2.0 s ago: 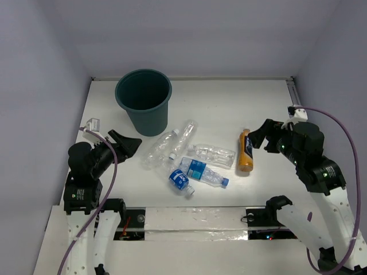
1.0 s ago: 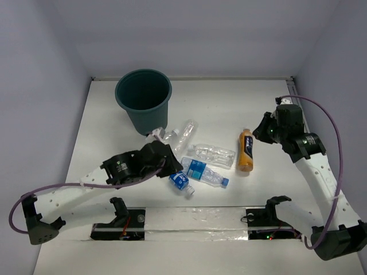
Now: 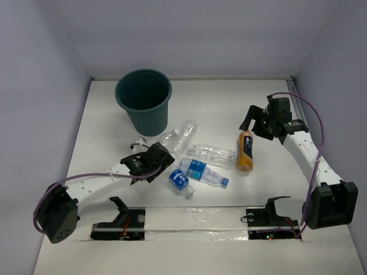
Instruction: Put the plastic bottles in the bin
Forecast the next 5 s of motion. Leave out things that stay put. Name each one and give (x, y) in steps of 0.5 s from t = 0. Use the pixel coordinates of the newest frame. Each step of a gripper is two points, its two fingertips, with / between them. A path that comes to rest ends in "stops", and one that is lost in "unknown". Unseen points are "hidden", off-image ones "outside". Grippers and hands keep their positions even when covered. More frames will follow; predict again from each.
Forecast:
blue-label bottle with white cap: (177, 178) (176, 180) (172, 184) (171, 164) (145, 82) (147, 92) (142, 108) (143, 105) (144, 102) stops
orange bottle: (246, 150) (246, 150) (246, 150) (248, 145) (245, 134) (217, 98) (178, 72) (152, 80) (149, 90) (151, 87) (151, 87)
robot's left gripper: (157, 173)/(172, 159) (159, 172)/(170, 163) (160, 172)/(169, 167) (168, 157)/(177, 152) (127, 64)/(138, 55) (119, 60)/(139, 51) (125, 90)/(134, 86) (135, 145)/(151, 140) (143, 142)/(160, 140) (153, 148)/(169, 148) (153, 158)/(167, 156)
robot's right gripper: (240, 128)/(256, 134) (238, 133)/(254, 140) (240, 140)/(254, 145) (248, 131)/(258, 136) (243, 121)/(252, 125) (212, 88)/(221, 90) (170, 52)/(178, 57) (144, 67)/(160, 71) (181, 84)/(183, 84) (205, 143)/(216, 141) (201, 160)/(215, 156)

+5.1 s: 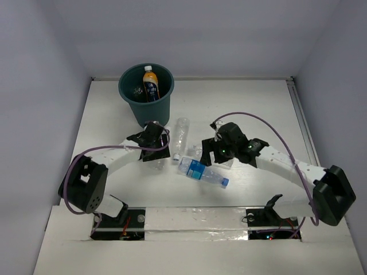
clear round bottle: (160, 148) (158, 132) (152, 79) (140, 68) (142, 80) (143, 85) stops
blue-label bottle with blue cap: (203, 172) (203, 172) (202, 174) (197, 171) (187, 139) (161, 81) (154, 68) (162, 82) stops
clear slim bottle: (180, 139) (180, 139) (180, 139) (180, 139) (180, 139) (180, 139) (180, 139) (180, 139) (180, 138) (179, 139) (176, 120)
robot's left gripper: (154, 158)/(167, 156) (152, 154)/(165, 150) (147, 84)/(161, 79) (134, 76)/(146, 70) (129, 84)/(149, 76) (133, 100)/(135, 100) (157, 147)/(169, 144) (168, 151)/(183, 147) (175, 143)/(191, 139) (174, 141)/(187, 138) (181, 137)/(193, 135)
robot's right gripper: (200, 162)/(214, 158) (193, 165)/(206, 160) (194, 170)/(202, 166) (196, 171)/(197, 170) (185, 130)/(187, 129) (159, 66)/(161, 66) (161, 57)/(163, 58) (161, 68)/(176, 71) (204, 111)/(215, 110) (203, 143)/(218, 139) (199, 154)/(213, 150)

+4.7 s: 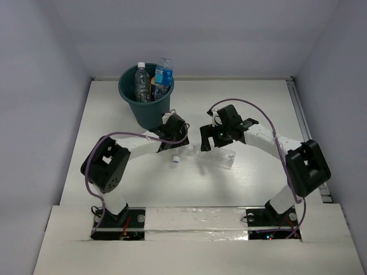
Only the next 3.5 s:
clear slim bottle: (179, 140) (174, 106) (134, 69) (134, 73) (131, 80) (134, 90) (129, 81) (128, 80)
clear square bottle: (213, 155) (213, 159) (207, 142) (190, 102) (164, 70) (154, 70) (152, 78) (153, 80)
robot's left gripper: (175, 144)/(186, 141) (169, 110)/(182, 107) (130, 75)/(142, 69) (127, 78)/(142, 72) (120, 77)/(140, 68) (109, 72)/(130, 61) (114, 94)/(133, 83) (115, 98)/(135, 86)
robot's right gripper: (201, 150)/(216, 145) (200, 155)/(212, 152) (193, 139)/(203, 136) (179, 93)/(187, 92) (156, 57)/(164, 62) (144, 60)/(156, 66) (142, 73)/(157, 79) (163, 70)/(172, 73)

